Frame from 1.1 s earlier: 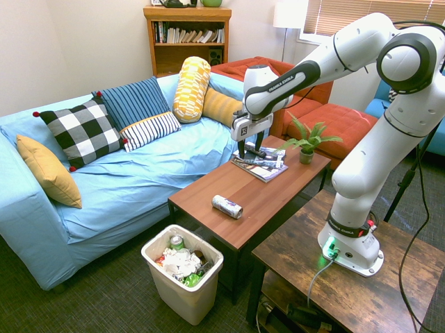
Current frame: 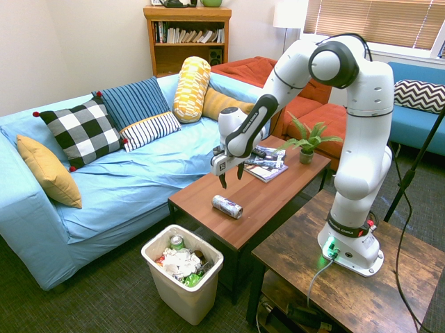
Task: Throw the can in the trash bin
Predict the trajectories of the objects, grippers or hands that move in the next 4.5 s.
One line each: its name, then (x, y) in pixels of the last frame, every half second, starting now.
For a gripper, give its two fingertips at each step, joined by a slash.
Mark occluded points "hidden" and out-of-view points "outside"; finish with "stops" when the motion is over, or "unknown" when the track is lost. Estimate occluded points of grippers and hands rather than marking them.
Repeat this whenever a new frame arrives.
silver and purple drink can: (227, 207) (227, 207) (227, 207) (227, 206) (224, 200) (199, 214) (185, 226) (183, 230) (183, 240) (182, 251)
robot gripper: (225, 188)/(239, 180) (221, 203)/(234, 193) (218, 213)/(232, 203) (219, 214)/(231, 204) (220, 206)/(228, 198) (194, 219)/(202, 211) (179, 232)/(187, 223) (178, 235)/(186, 227) (176, 238)/(187, 226) (175, 240)/(188, 225)

